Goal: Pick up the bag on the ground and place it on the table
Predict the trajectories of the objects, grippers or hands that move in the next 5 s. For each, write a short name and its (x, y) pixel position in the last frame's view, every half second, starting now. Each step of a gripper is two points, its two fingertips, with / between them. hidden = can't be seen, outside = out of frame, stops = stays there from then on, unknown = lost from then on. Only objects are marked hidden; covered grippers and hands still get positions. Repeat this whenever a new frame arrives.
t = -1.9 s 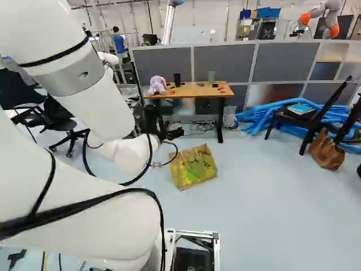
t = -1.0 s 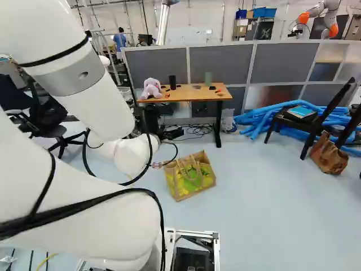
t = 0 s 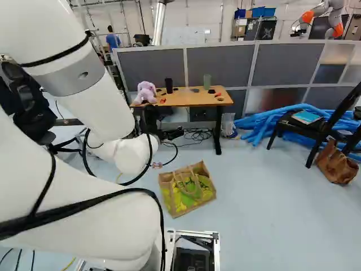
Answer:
tan tote bag with yellow-green print: (187, 189) (186, 196) (185, 201) stops
robot's right gripper: (153, 130)/(178, 130) (153, 130)/(178, 130) (153, 130)/(178, 130) (154, 129)/(178, 129) (157, 132)/(181, 133) (160, 139)/(183, 141) (162, 149)/(183, 152) (163, 158)/(183, 162) (165, 162)/(184, 167) (167, 164)/(185, 170) (167, 168)/(185, 173)

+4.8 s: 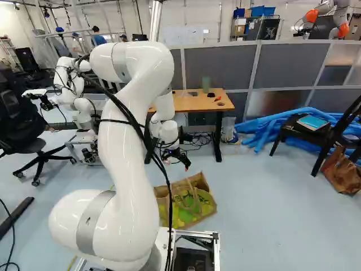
robot's right gripper: (167, 167)/(185, 172) (168, 170)/(185, 176) (170, 172)/(184, 182) (172, 174)/(182, 187) (175, 176)/(180, 191) (176, 179)/(179, 194) (177, 182)/(180, 197) (177, 185)/(180, 200) (178, 187)/(180, 202) (178, 192)/(180, 200) (179, 196)/(179, 197)

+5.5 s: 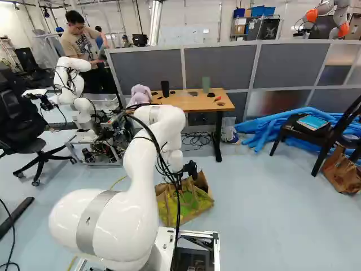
tan tote bag with yellow-green print: (183, 199) (182, 196) (182, 193) (182, 191) (181, 188) (181, 184) (180, 181) (179, 177) (179, 173) (179, 168) (179, 163)
robot's right gripper: (179, 193)/(179, 195) (178, 191)/(178, 192) (178, 188)/(178, 189) (177, 185)/(178, 186) (177, 182)/(177, 183) (176, 178)/(177, 180) (176, 175)/(176, 176) (175, 171)/(176, 173) (175, 168)/(176, 169) (174, 164)/(176, 165) (174, 160)/(175, 160)

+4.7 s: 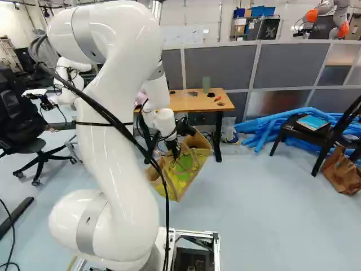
tan tote bag with yellow-green print: (179, 165) (178, 161) (178, 157) (178, 153) (176, 150) (174, 146) (173, 142) (172, 137) (171, 132) (171, 127) (171, 123)
robot's right gripper: (174, 162)/(176, 163) (174, 158)/(175, 159) (173, 153)/(175, 154) (172, 148)/(174, 149) (171, 145)/(173, 146) (169, 142)/(171, 143) (167, 138)/(169, 139) (166, 133)/(168, 134) (166, 128)/(168, 128) (166, 124)/(168, 124) (165, 119)/(168, 120)

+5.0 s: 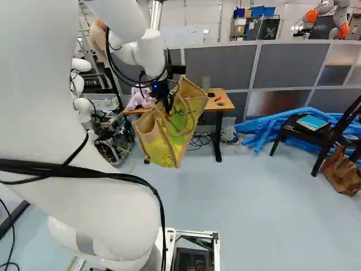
tan tote bag with yellow-green print: (171, 123) (171, 119) (172, 114) (173, 109) (174, 103) (174, 97) (175, 91) (174, 83) (173, 75) stops
robot's right gripper: (165, 119)/(168, 120) (166, 115)/(168, 115) (166, 110)/(169, 110) (167, 105)/(170, 105) (168, 99)/(171, 99) (170, 94)/(172, 94) (170, 87)/(172, 86) (169, 77)/(172, 77) (169, 69)/(171, 69) stops

